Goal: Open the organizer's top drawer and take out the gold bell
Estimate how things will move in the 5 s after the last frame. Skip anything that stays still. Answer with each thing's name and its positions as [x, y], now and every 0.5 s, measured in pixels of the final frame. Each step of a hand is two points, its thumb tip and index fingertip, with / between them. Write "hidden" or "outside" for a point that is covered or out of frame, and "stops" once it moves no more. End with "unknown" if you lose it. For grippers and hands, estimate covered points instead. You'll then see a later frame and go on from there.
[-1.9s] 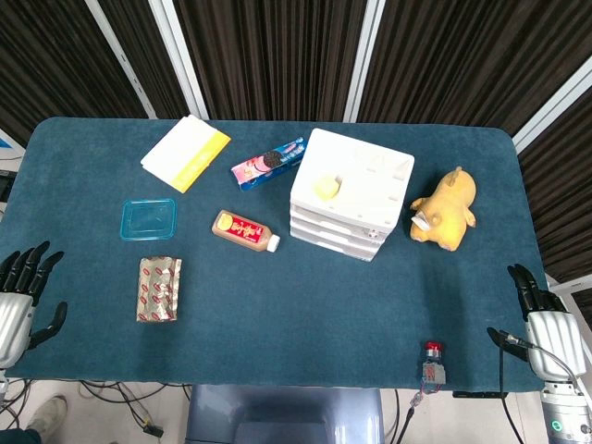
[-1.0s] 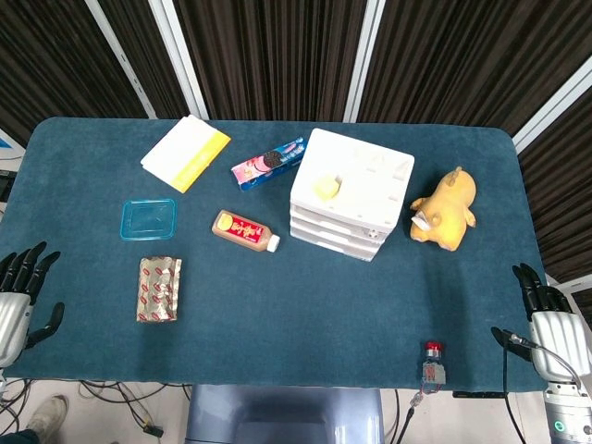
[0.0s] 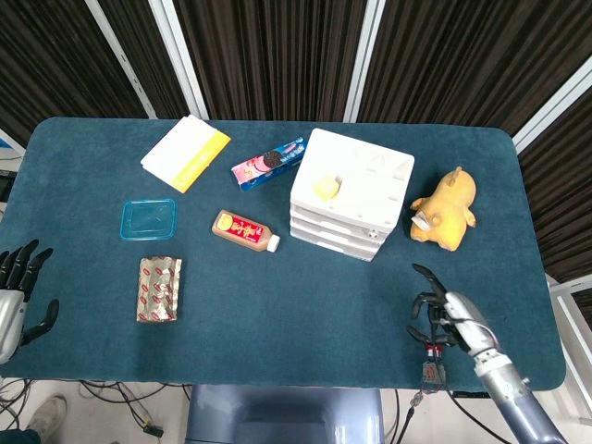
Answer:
clear plastic top drawer: [345, 203] [345, 203] [345, 203] [345, 203] [345, 202] [344, 201] [343, 200] [342, 202] [336, 210] [329, 219] [330, 220]
left robot hand: [55, 301]/[52, 250] [52, 300]/[48, 249] [48, 297]/[43, 247] [46, 297]/[40, 245] [44, 297]/[39, 245] stops
right robot hand: [408, 327]/[413, 265] [350, 302]/[352, 249] [326, 278]/[329, 231] [324, 267]/[324, 224] [323, 263]/[322, 223] [322, 259]/[321, 221] [320, 257]/[319, 220] [319, 258]/[317, 220] [312, 268]/[309, 229] [309, 277]/[302, 238] [313, 277]/[305, 240]

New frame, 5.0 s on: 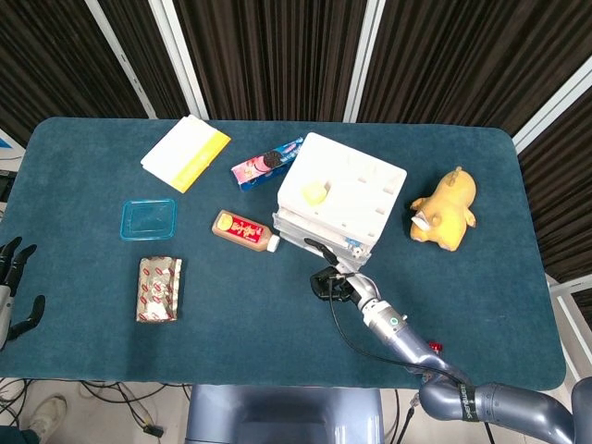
clear plastic top drawer: [330, 220] [330, 220] [330, 220] [330, 220] [330, 220] [330, 221] [329, 224] [326, 230] [324, 238] [321, 244] [319, 248]
small gold bell: hidden hidden hidden hidden hidden hidden hidden [328, 232] [324, 237] [322, 242] [321, 246]
right robot hand: [313, 277]/[305, 240] [316, 287]/[308, 246] [323, 297]/[314, 253] [331, 284]/[324, 239] [330, 281]/[323, 238] [330, 281]/[321, 239] [330, 279]/[319, 243] [331, 281]/[317, 251] [330, 290]/[315, 261] [328, 296]/[313, 267] [327, 300]/[312, 270]

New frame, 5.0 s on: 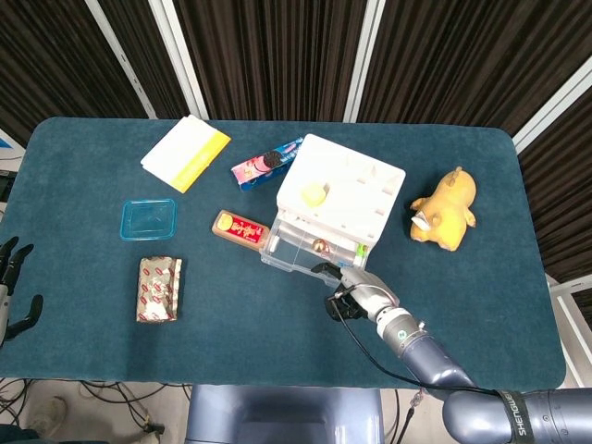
right robot hand: [327, 300]/[312, 270] [327, 302]/[312, 275] [327, 300]/[311, 270] [328, 285]/[314, 250] [329, 274]/[311, 234] [322, 276]/[306, 235] [326, 269]/[302, 233] [317, 262]/[292, 240] [315, 260]/[292, 238] [314, 259]/[292, 238] [316, 258]/[297, 238]

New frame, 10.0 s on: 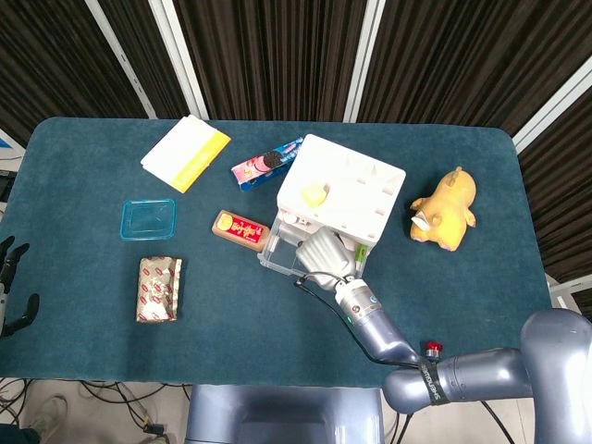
right robot hand: [314, 255]/[304, 245] [316, 251]/[305, 240] [337, 232]/[327, 220] [381, 219]/[372, 207] [426, 222]/[417, 210] [433, 254]/[426, 243] [410, 275]/[402, 265] [404, 287]/[396, 276] [400, 292]/[393, 280] [408, 293]/[399, 270] [443, 282]/[438, 253]

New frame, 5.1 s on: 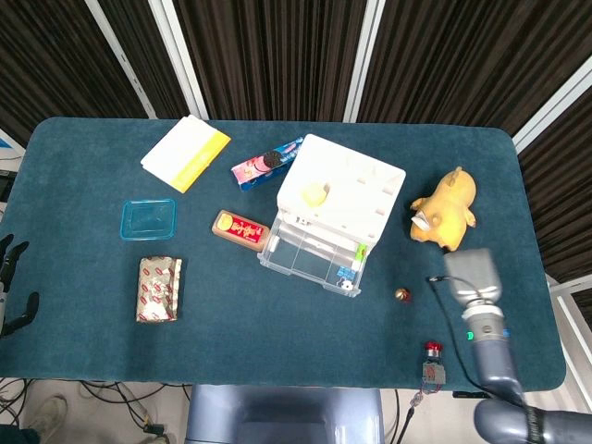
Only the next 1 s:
right robot hand: [450, 280]/[446, 250] [487, 272]/[497, 221] [487, 329]/[493, 271]

